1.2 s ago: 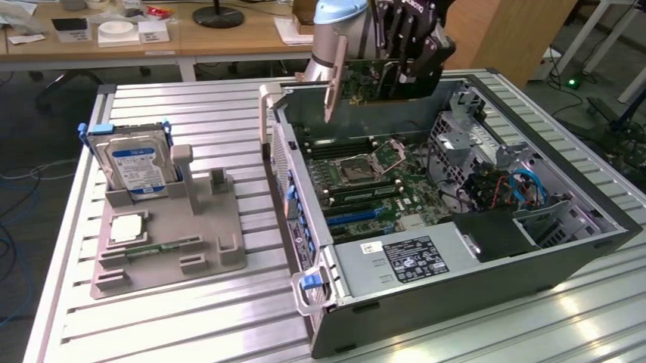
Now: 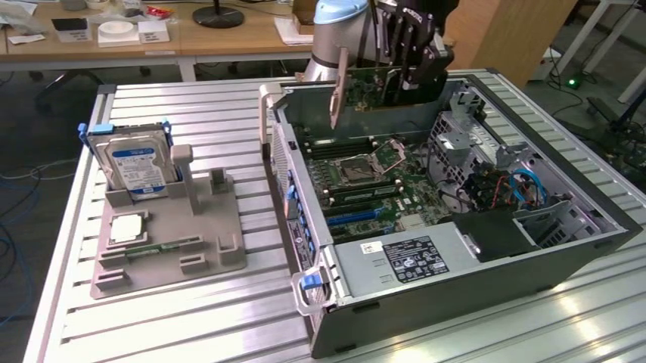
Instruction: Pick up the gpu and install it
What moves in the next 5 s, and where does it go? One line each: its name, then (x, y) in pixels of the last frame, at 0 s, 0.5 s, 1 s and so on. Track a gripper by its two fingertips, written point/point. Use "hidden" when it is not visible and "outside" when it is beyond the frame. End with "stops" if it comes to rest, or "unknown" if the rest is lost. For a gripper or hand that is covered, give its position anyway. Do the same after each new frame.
graphics card: (390, 87) (389, 89) (388, 91) (388, 93) (388, 95) (387, 97) (387, 99) (387, 101) (387, 103) (386, 106) (385, 109)
gripper: (393, 94)/(399, 102) (393, 96)/(399, 103) (392, 98)/(398, 106) (392, 101)/(397, 108) (391, 102)/(397, 110) (391, 104)/(396, 112) (390, 106)/(396, 113) (390, 107)/(395, 115) (389, 109)/(395, 117) (388, 113)/(394, 121) (388, 116)/(393, 124)

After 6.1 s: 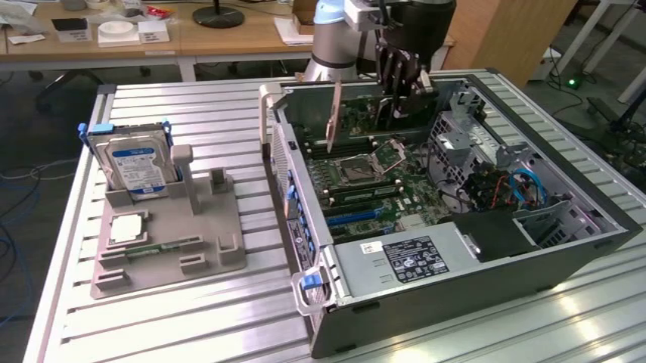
graphics card: (384, 115) (384, 117) (384, 119) (384, 122) (384, 124) (384, 127) (385, 130) stops
gripper: (386, 120)/(392, 128) (386, 122)/(391, 130) (386, 124)/(391, 132) (386, 127)/(391, 135) (387, 131)/(392, 139) (388, 135)/(393, 143) (388, 136)/(393, 144) stops

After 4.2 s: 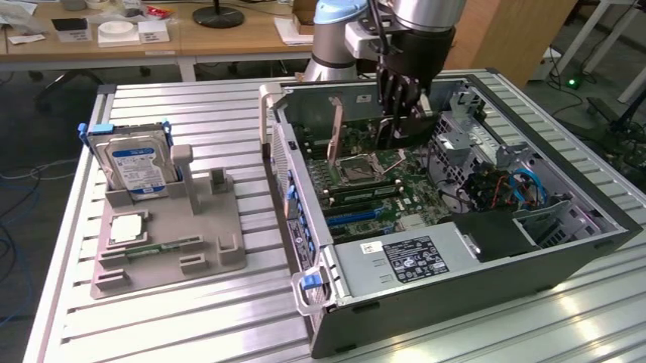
graphics card: (385, 133) (384, 134) (383, 136) (383, 138) (383, 140) (382, 141) (381, 142) (380, 144) (379, 148) (379, 152) (379, 155)
gripper: (387, 139)/(392, 147) (387, 140)/(392, 148) (386, 141)/(391, 149) (386, 143)/(391, 151) (387, 145)/(392, 153) (387, 147)/(392, 155) (385, 146)/(390, 154) (385, 148)/(389, 156) (383, 152)/(388, 160) (384, 156)/(388, 164) (383, 159)/(388, 167)

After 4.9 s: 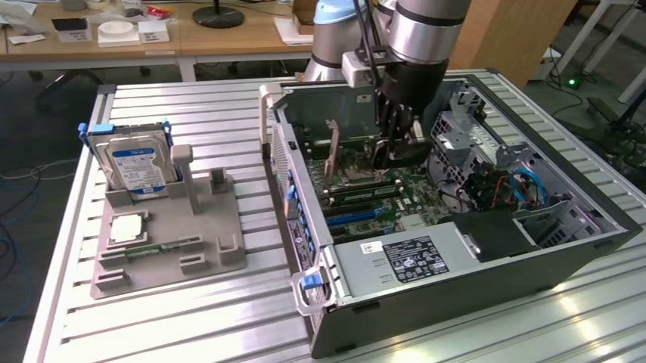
graphics card: (380, 154) (375, 157) (372, 160) (370, 165) (368, 169) (367, 173) (366, 177) (365, 179) (364, 182) (364, 185) (363, 188)
gripper: (384, 158)/(388, 167) (381, 161)/(385, 169) (376, 164)/(380, 172) (376, 169)/(380, 178) (371, 174)/(375, 183) (370, 179)/(374, 187) (368, 183)/(372, 191) (368, 185)/(372, 193) (368, 188)/(372, 197) (368, 190)/(372, 199) (367, 193)/(370, 202)

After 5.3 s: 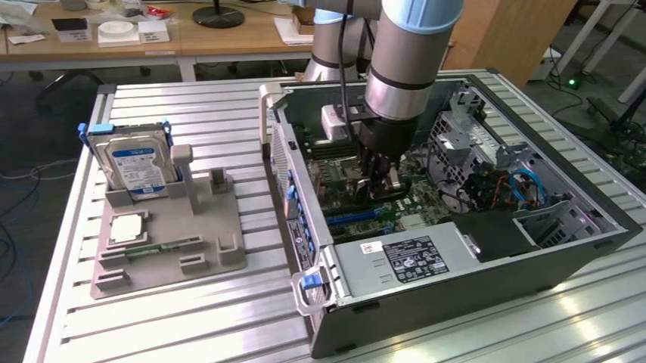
graphics card: (361, 190) (360, 192) (358, 194) (357, 196) (357, 197) (356, 198) (355, 199) (354, 200) stops
gripper: (366, 195)/(370, 204) (365, 197)/(368, 206) (363, 199)/(367, 208) (362, 200)/(366, 209) (361, 201)/(364, 210) (361, 202)/(364, 211) (359, 203)/(363, 212) stops

